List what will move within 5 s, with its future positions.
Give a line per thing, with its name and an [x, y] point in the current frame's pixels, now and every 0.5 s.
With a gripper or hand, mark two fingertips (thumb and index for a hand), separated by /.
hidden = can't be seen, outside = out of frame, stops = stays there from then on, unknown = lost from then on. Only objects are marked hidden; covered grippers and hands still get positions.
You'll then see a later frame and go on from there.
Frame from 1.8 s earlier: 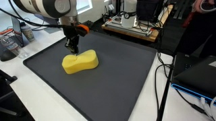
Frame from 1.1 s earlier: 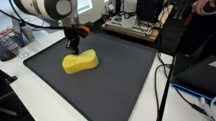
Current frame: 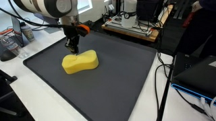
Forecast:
thin wooden stick: [75, 56] [74, 54] [73, 52] [73, 51] [78, 52] [84, 54] [91, 57] [91, 56] [91, 54] [87, 48] [85, 43]
human hand on the left: [195, 9]/[193, 11] [194, 9]/[192, 11] [194, 9]/[192, 11] [195, 9]/[193, 11] [198, 9]/[196, 12] [202, 9]/[200, 12] [206, 9]/[204, 12] [206, 9]/[204, 12] [205, 9]/[203, 12] [201, 9]/[199, 12] [196, 9]/[194, 12]
gripper: [76, 52]/[75, 53] [75, 50]/[74, 51] [73, 47]/[72, 48] [72, 44]/[71, 45] [78, 47]/[77, 48] [86, 49]/[86, 50] [94, 51]/[94, 53] [97, 54]/[97, 55] [96, 51]/[95, 52] [89, 41]/[88, 42] [86, 37]/[85, 38]

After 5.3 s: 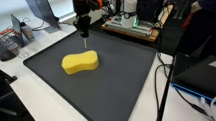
thin wooden stick: [85, 42] [82, 41] [77, 39] [68, 38] [63, 38] [66, 41] [69, 44] [73, 47] [75, 47] [74, 44] [73, 40]
gripper: [85, 36]/[84, 37] [83, 35]/[82, 36] [77, 33]/[75, 34] [67, 32]/[65, 32] [63, 33]/[61, 33] [64, 34]/[62, 34] [69, 40]/[68, 40] [74, 42]/[72, 43] [76, 44]/[75, 45] [76, 43]/[74, 44] [73, 36]/[71, 36]

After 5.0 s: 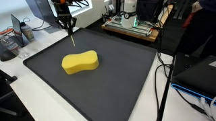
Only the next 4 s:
thin wooden stick: [73, 40] [76, 34] [88, 26] [98, 22] [107, 17] [107, 17] [103, 14] [106, 15] [103, 14]
gripper: [73, 36]/[71, 36] [76, 29]/[74, 29] [87, 21]/[86, 21] [99, 18]/[98, 17] [107, 14]/[107, 13] [107, 15]/[107, 14] [106, 10]/[105, 9] [108, 8]/[107, 8] [107, 8]/[106, 7]

